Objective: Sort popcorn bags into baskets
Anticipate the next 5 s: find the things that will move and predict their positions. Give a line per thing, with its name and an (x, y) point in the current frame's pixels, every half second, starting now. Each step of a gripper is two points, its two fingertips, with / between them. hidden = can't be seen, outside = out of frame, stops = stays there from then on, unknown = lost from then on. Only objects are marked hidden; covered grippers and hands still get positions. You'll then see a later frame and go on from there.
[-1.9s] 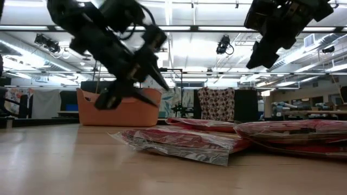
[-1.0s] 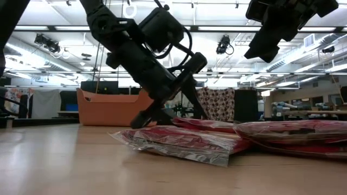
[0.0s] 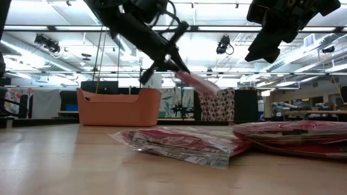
red popcorn bag: (197, 83) (164, 84) (131, 85) (114, 91) (112, 93) hidden hidden hidden hidden hidden hidden
robot's left gripper: (191, 74)/(191, 74) (155, 65)/(155, 65) (120, 70)/(120, 69) (108, 86)/(109, 85) (110, 84)/(112, 80) (114, 94)/(120, 87) (152, 56)/(156, 46) (146, 57)/(151, 43) (143, 66)/(150, 48) (174, 79)/(184, 60) (176, 76)/(186, 57)
robot's right gripper: (249, 52)/(246, 60) (247, 52)/(244, 60) (242, 48)/(239, 56) (238, 41)/(235, 50) (237, 41)/(235, 50) (234, 38)/(232, 47) (234, 38)/(232, 47) (243, 39)/(237, 49) (273, 69)/(261, 80) outside/(331, 104) (338, 114)/(313, 117)

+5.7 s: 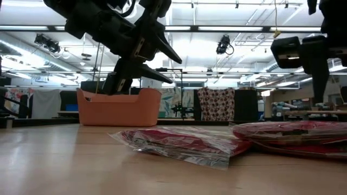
red popcorn bag: (297, 132) (289, 131) (276, 116) (260, 92) (222, 56) (251, 74) (235, 63) (219, 53) (198, 50) (171, 61) (143, 71)
red popcorn bag: (183, 144) (175, 143) (170, 142) stops
red popcorn bag: (309, 147) (303, 147) (300, 145) (298, 143) stops
robot's left gripper: (172, 81)/(182, 63) (171, 83)/(181, 64) (173, 81)/(183, 62) (193, 51)/(202, 34) (198, 37)/(209, 14) (201, 31)/(210, 11) (202, 30)/(209, 12) (200, 27)/(202, 20) (180, 30)/(181, 29) (147, 28)/(147, 27) (132, 58)/(132, 58)
robot's right gripper: outside/(315, 102) (340, 141)/(303, 130) (311, 131)/(308, 131) (286, 82)/(286, 82) (246, 43)/(246, 43) (267, 55)/(267, 55) (236, 35)/(236, 35) (226, 26)/(226, 27) (218, 9)/(216, 17) (224, 16)/(224, 22) (226, 27)/(226, 33)

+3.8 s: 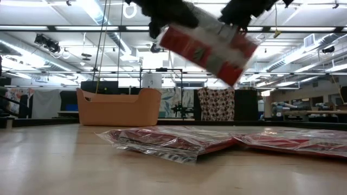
red popcorn bag: (209, 46) (182, 56) (154, 67) (130, 77) (120, 88) (116, 94) (114, 104) stops
red popcorn bag: (168, 142) (168, 142) (168, 142) (168, 142) (168, 142) (168, 142) (168, 142) (168, 142) (168, 142) (168, 142) (155, 140)
red popcorn bag: (297, 142) (297, 142) (297, 142) (297, 142) (297, 142) (297, 142) (297, 142) (297, 142) (297, 142) (297, 142) (283, 141)
robot's left gripper: (198, 25)/(198, 24) (157, 26)/(157, 26) (133, 51)/(133, 50) (126, 70)/(126, 71) (119, 84)/(118, 85) (118, 77)/(119, 79) (114, 69)/(120, 65) (131, 39)/(133, 24) (124, 34)/(126, 15) (111, 28)/(112, 5) (113, 6)/outside
robot's right gripper: (222, 13)/(220, 20) (223, 13)/(223, 18) (223, 21)/(223, 27) (226, 28)/(226, 34) (225, 30)/(226, 36) (225, 28)/(226, 34) (225, 24)/(225, 31) (236, 19)/(232, 28) (305, 44)/(291, 54) outside outside

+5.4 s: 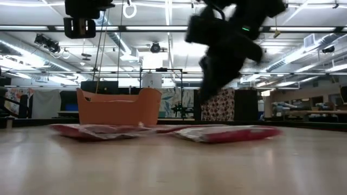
red popcorn bag: (100, 132) (74, 130) (64, 129) (64, 129) (64, 129) (65, 118) (68, 96) (85, 73) (108, 68) (113, 88) (112, 100)
red popcorn bag: (226, 134) (220, 133) stops
red popcorn bag: (179, 128) (170, 127) (166, 127) stops
robot's left gripper: (113, 4)/outside (60, 61)/(53, 41) (46, 77)/(28, 68) (63, 110)/(42, 116) (52, 129)/(35, 138) (40, 129)/(40, 129) (53, 83)/(53, 83) (77, 57)/(77, 57) (103, 58)/(103, 58) (108, 80)/(108, 80) (123, 73)/(126, 72)
robot's right gripper: (204, 105)/(202, 104) (204, 51)/(203, 54) (213, 38)/(213, 43) (212, 37)/(212, 42) (212, 37)/(212, 42) (212, 37)/(213, 42) (212, 37)/(212, 42) (212, 37)/(212, 42) (208, 38)/(209, 43) (228, 44)/(227, 48) (231, 47)/(229, 51)

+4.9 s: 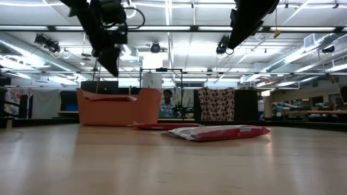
red popcorn bag: (166, 127) (166, 127) (166, 127) (166, 127) (164, 122) (156, 99) (143, 76) (124, 63) (116, 81) (114, 93) (112, 96)
robot's left gripper: (115, 76)/(117, 77) (139, 71)/(141, 66) (162, 93)/(167, 90) (173, 110)/(176, 111) (171, 126)/(171, 130) (163, 115)/(163, 115) (151, 46)/(151, 46) (127, 47)/(127, 47) (121, 70)/(121, 70) (119, 86)/(119, 87) (118, 89)/(119, 88)
robot's right gripper: (232, 45)/(231, 49) (239, 50)/(236, 51) (238, 44)/(236, 46) (250, 44)/(249, 47) (255, 41)/(254, 45) (254, 40)/(252, 44) (246, 37)/(245, 41) (239, 31)/(239, 35) (237, 31)/(238, 36) stops

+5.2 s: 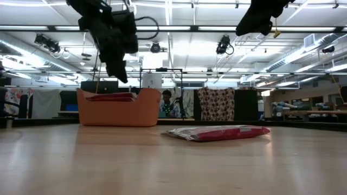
red popcorn bag: (218, 133) (218, 133) (218, 133) (218, 133) (220, 132) (222, 121) (210, 80) (204, 62) (200, 58) (196, 53) (157, 42)
robot's left gripper: (126, 83)/(126, 80) (143, 63)/(143, 58) (130, 54)/(130, 47) (120, 58)/(120, 51) (118, 60)/(118, 52) (122, 55)/(121, 48) (149, 44)/(149, 35) (165, 49)/(164, 36) (175, 51)/(176, 44) (173, 47)/(174, 45) (144, 38)/(145, 37)
robot's right gripper: (237, 31)/(237, 35) (236, 56)/(232, 59) (249, 98)/(233, 100) (237, 117)/(222, 115) (244, 139)/(233, 135) (237, 115)/(236, 115) (224, 56)/(224, 56) (215, 38)/(215, 38) (210, 25)/(209, 25) (208, 23)/(206, 31) (222, 18)/(221, 25)

